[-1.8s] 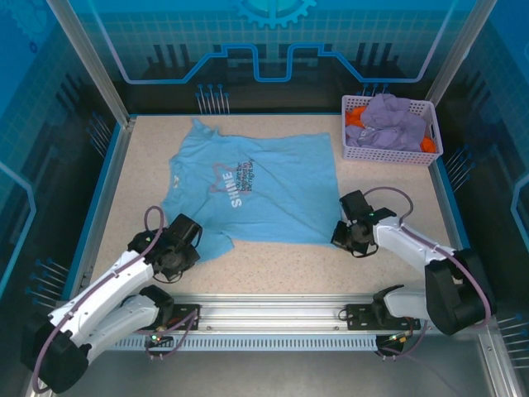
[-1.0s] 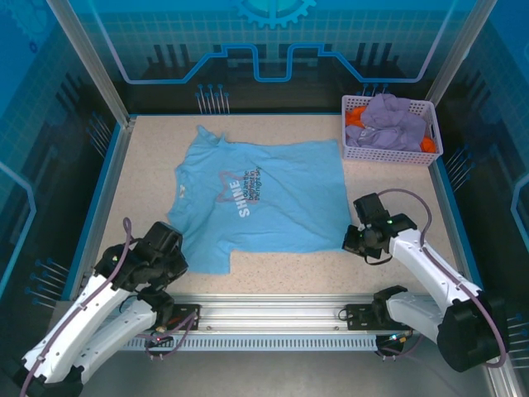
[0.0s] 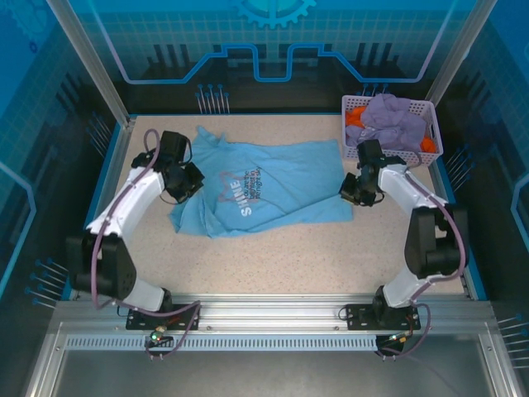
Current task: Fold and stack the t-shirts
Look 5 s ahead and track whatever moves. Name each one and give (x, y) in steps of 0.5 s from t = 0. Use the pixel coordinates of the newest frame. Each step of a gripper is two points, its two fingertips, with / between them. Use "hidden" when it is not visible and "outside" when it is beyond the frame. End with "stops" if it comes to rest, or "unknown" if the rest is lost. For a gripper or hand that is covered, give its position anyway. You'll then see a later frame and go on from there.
light blue t-shirt: (261, 184) (261, 181) (261, 180) (261, 180) (263, 180) (264, 181) (266, 183) (267, 184) (266, 184) (256, 194) (254, 200)
robot's left gripper: (198, 189)/(198, 189) (202, 167)/(202, 167) (193, 158)/(206, 147) (206, 187)/(211, 183) (201, 211)/(207, 205) (187, 216)/(192, 210) (183, 214)/(187, 209) (220, 206)/(221, 206) (217, 212)/(217, 212) (201, 227)/(201, 227) (194, 237)/(198, 234)
robot's right gripper: (346, 199)/(346, 199) (345, 196)/(345, 196) (343, 190)/(353, 198) (339, 199)/(342, 201) (333, 213)/(337, 216) (336, 214)/(341, 219) (345, 220)/(349, 224) (324, 219)/(324, 219) (319, 221)/(319, 221) (314, 230)/(314, 230) (315, 252)/(321, 255)

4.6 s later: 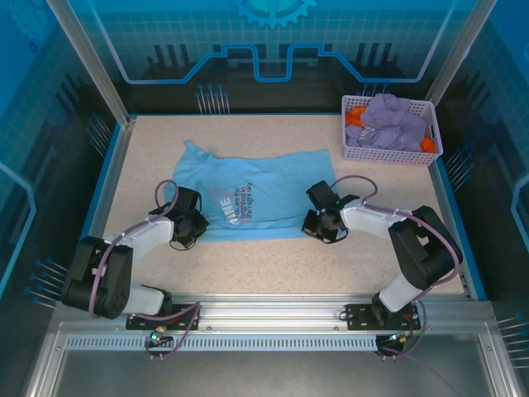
light blue t-shirt: (253, 197) (254, 201) (256, 206) (257, 209) stops
robot's left gripper: (199, 231)/(199, 231) (193, 234)/(201, 227) (204, 230)/(214, 218) (208, 230)/(216, 219) (210, 234)/(217, 225) (210, 224)/(211, 223) (215, 215)/(215, 214) (217, 211)/(217, 210) (234, 197)/(234, 197) (227, 196)/(245, 194) (171, 225)/(190, 210)
robot's right gripper: (311, 234)/(311, 234) (314, 246)/(328, 251) (336, 220)/(355, 231) (332, 220)/(351, 229) (332, 220)/(350, 229) (337, 219)/(350, 226) (336, 215)/(345, 219) (339, 217)/(339, 217) (342, 218)/(342, 218) (347, 220)/(348, 220) (350, 221)/(353, 223)

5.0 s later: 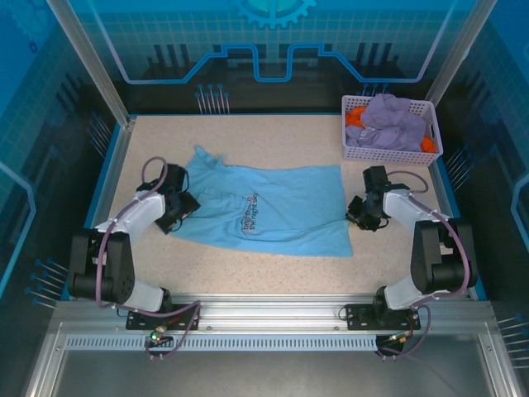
robot's left gripper: (171, 224)/(190, 209) (168, 227)/(185, 204) (172, 229)/(184, 207) (176, 230)/(185, 214) (172, 231)/(174, 228) (163, 250)/(166, 244) (154, 256)/(160, 239) (164, 251)/(165, 246) (154, 252)/(154, 251) (143, 250)/(150, 226) (185, 190)/(207, 171)
robot's right gripper: (350, 221)/(352, 222) (346, 206)/(363, 217) (317, 226)/(333, 231) (314, 232)/(330, 237) (322, 235)/(337, 242) (324, 233)/(339, 243) (323, 231)/(339, 242) (318, 238)/(334, 246) (322, 233)/(336, 244) (327, 230)/(344, 244) (301, 195)/(319, 202)

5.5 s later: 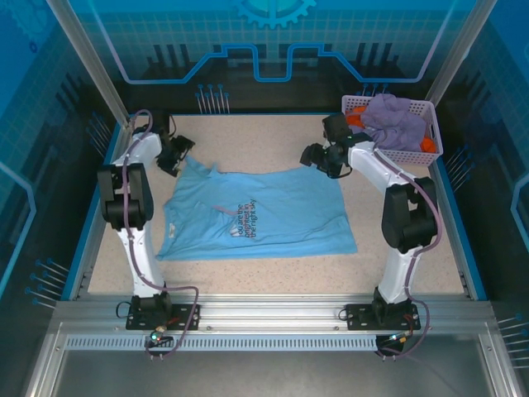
robot's left gripper: (180, 170)/(191, 152) (183, 169)/(193, 156) (186, 165)/(192, 157) (188, 157)/(189, 157) (193, 145)/(193, 144) (197, 151)/(198, 151) (198, 139)/(199, 139) (200, 140)/(201, 140) (202, 147)/(202, 147) stops
robot's right gripper: (305, 163)/(321, 170) (311, 157)/(327, 165) (319, 150)/(334, 158) (324, 156)/(337, 161) (327, 162)/(337, 164) (328, 161)/(335, 162) (330, 160)/(330, 160) (325, 159)/(334, 161) (329, 161)/(338, 163) (330, 163)/(339, 165) (334, 164)/(334, 164)

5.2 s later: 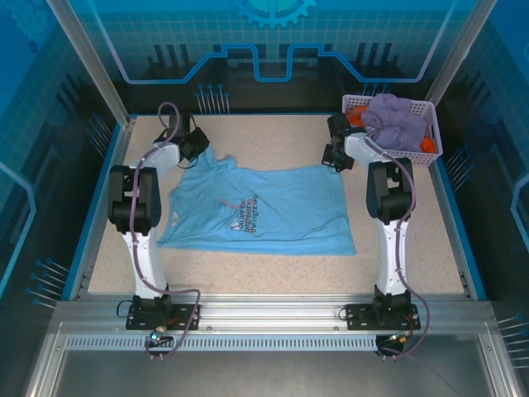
light blue t-shirt: (255, 208) (256, 208) (258, 214) (259, 219) (259, 220) (259, 220) (259, 220) (261, 219) stops
robot's left gripper: (204, 145)/(204, 145) (201, 149)/(201, 149) (193, 177)/(193, 177) (182, 193)/(182, 193) (174, 208)/(179, 196) (185, 186)/(192, 178) (186, 198)/(192, 191) (169, 196)/(180, 181) (205, 179)/(210, 174) (203, 187)/(206, 183) (203, 187)/(206, 183)
robot's right gripper: (334, 165)/(335, 165) (335, 160)/(335, 160) (342, 179)/(342, 179) (346, 188)/(346, 188) (349, 196)/(356, 200) (333, 182)/(341, 186) (324, 190)/(330, 193) (328, 182)/(341, 190) (243, 177)/(254, 178) (220, 191)/(231, 190) (217, 196)/(225, 194)

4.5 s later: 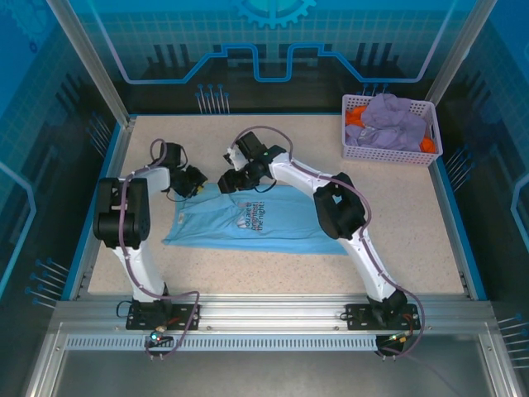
robot's left gripper: (202, 187)/(205, 183) (203, 187)/(206, 183) (204, 187)/(206, 183) (203, 188)/(206, 183) (203, 188)/(208, 181) (203, 184)/(209, 178) (213, 186)/(220, 180) (240, 157)/(250, 152) (223, 149)/(237, 141) (219, 183)/(231, 177) (237, 156)/(248, 151)
robot's right gripper: (220, 192)/(231, 190) (217, 196)/(225, 194) (224, 200)/(224, 200) (221, 215)/(222, 214) (226, 221)/(231, 214) (291, 180)/(302, 180) (319, 201)/(330, 206) (310, 221)/(324, 231) (306, 221)/(322, 225) (275, 259)/(287, 256) (245, 261)/(258, 260)

